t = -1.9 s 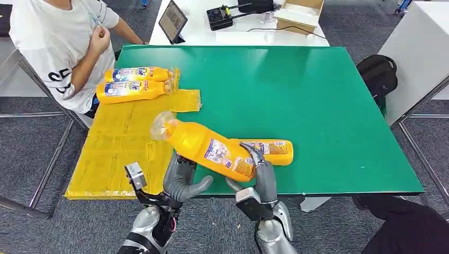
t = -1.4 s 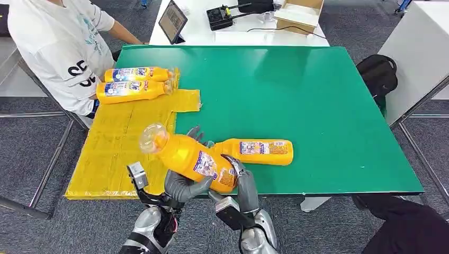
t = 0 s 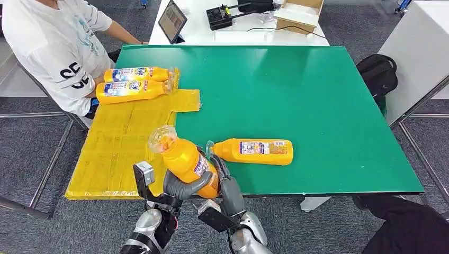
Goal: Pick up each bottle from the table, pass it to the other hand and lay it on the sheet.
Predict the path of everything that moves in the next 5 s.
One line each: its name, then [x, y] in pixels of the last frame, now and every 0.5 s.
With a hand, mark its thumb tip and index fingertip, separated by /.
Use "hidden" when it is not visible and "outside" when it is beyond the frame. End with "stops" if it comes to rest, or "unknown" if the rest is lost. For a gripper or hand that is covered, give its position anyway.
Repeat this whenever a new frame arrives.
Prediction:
orange detergent bottle: [187, 163] [160, 137] [136, 116] [117, 127] [123, 136] [128, 144] [131, 144] [133, 144] [132, 144] [126, 121] [125, 113]
left robot hand: [210, 174]/[199, 147] [180, 147]/[155, 125] [150, 128]/[120, 106] [131, 138]/[117, 110] [136, 145]/[126, 120] [140, 152]/[135, 129] [145, 149]/[138, 124] [149, 147]/[141, 121] [144, 126]/[124, 110] [102, 114]/[53, 109] [127, 125]/[78, 111]
right robot hand: [199, 203]/[213, 155] [209, 190]/[218, 143] [220, 178]/[226, 131] [232, 176]/[243, 123] [230, 176]/[240, 123] [228, 177]/[236, 123] [223, 177]/[228, 127] [218, 176]/[221, 129] [210, 180]/[217, 132] [208, 171]/[229, 128] [225, 167]/[241, 128]
human hand (person in white shirt) on the left: outside outside outside outside outside outside outside [106, 56]/[111, 61] [99, 112]/[89, 128] [100, 108]/[96, 121] [99, 73]/[100, 83]
human hand (person in black) on the right: outside outside [412, 230]/[389, 218] [387, 223]/[366, 214] [390, 224]/[367, 216] [394, 225]/[367, 218] [399, 221]/[372, 213] [406, 214]/[380, 204] [430, 235]/[411, 241] [438, 243]/[424, 251] [437, 243]/[424, 252]

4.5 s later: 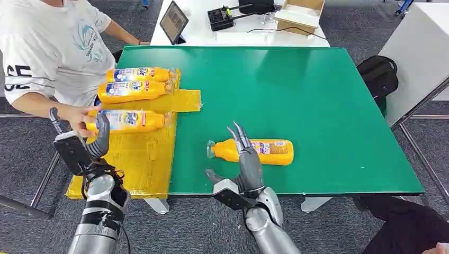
orange detergent bottle: [126, 121] [125, 113] [125, 107] stops
orange detergent bottle: [252, 152] [252, 152] [252, 151] [252, 150] [253, 147] [256, 141] [257, 140] [243, 136] [248, 129] [258, 122] [257, 121]
left robot hand: [102, 114]/[53, 109] [127, 125]/[78, 111] [148, 135]/[100, 112] [154, 138]/[109, 115] [160, 140]/[117, 116] [164, 140]/[124, 115] [167, 141]/[127, 116] [168, 142]/[128, 116] [179, 147]/[147, 119] [193, 153]/[170, 121] [212, 163]/[200, 124]
right robot hand: [208, 171]/[229, 128] [225, 167]/[241, 128] [240, 162]/[252, 128] [247, 159]/[254, 127] [253, 160]/[258, 125] [256, 156]/[261, 126] [257, 155]/[260, 129] [251, 152]/[251, 127] [255, 148]/[261, 124] [261, 144]/[276, 119] [260, 145]/[280, 120]
human hand (person in white shirt) on the left: [100, 108]/[96, 121] [99, 73]/[100, 83] [97, 46]/[102, 53] [96, 46]/[102, 51] [97, 17]/[104, 20] [105, 0]/[112, 1] [111, 0]/[119, 1] outside outside outside outside
human hand (person in black) on the right: [438, 243]/[424, 251] [437, 243]/[424, 252] [435, 242]/[423, 252] [433, 241]/[423, 252] [431, 241]/[421, 252] [430, 240]/[420, 252] [433, 242]/[429, 251] [442, 241]/[439, 248] outside outside outside

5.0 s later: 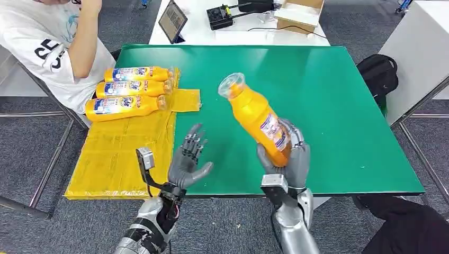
orange detergent bottle: [257, 121] [227, 137] [220, 140] [196, 149] [184, 151] [179, 149] [171, 140] [163, 130] [149, 132] [136, 134] [126, 136]
left robot hand: [212, 163]/[200, 124] [222, 173]/[213, 133] [218, 175]/[208, 135] [216, 169]/[204, 131] [213, 165]/[198, 130] [209, 159]/[197, 133] [199, 148]/[185, 126] [188, 136]/[170, 115] [169, 139]/[153, 118] [150, 143]/[135, 120] [135, 146]/[122, 122]
right robot hand: [260, 145]/[280, 120] [232, 161]/[248, 134] [225, 164]/[240, 138] [209, 181]/[217, 145] [200, 183]/[205, 146] [193, 184]/[204, 140] [189, 190]/[199, 140] [185, 197]/[194, 142] [204, 189]/[216, 135] [223, 181]/[239, 127] [235, 175]/[256, 122]
human hand (person in white shirt) on the left: outside outside [105, 1]/[113, 1] outside outside outside outside [107, 0]/[115, 0] [104, 4]/[113, 7] [101, 8]/[111, 15] [100, 14]/[110, 23]
human hand (person in black) on the right: outside outside outside outside outside outside outside [440, 240]/[423, 249] [421, 235]/[403, 239] [403, 231]/[384, 228] [387, 227]/[368, 219]

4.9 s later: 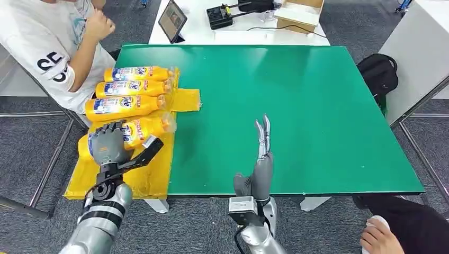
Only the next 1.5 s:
orange detergent bottle: [125, 135] [129, 139] [133, 142] [136, 145]
left robot hand: [135, 145]/[121, 122] [138, 147]/[125, 122] [141, 149]/[129, 123] [143, 150]/[133, 123]
right robot hand: [238, 175]/[257, 121] [224, 175]/[248, 124] [210, 175]/[238, 126] [199, 175]/[230, 128]
human hand (person in white shirt) on the left: [99, 11]/[109, 20] [103, 24]/[111, 32] [107, 36]/[113, 43] [110, 46]/[114, 52]
human hand (person in black) on the right: [388, 227]/[368, 220] [385, 226]/[365, 219] [383, 224]/[361, 218] [381, 223]/[358, 217]

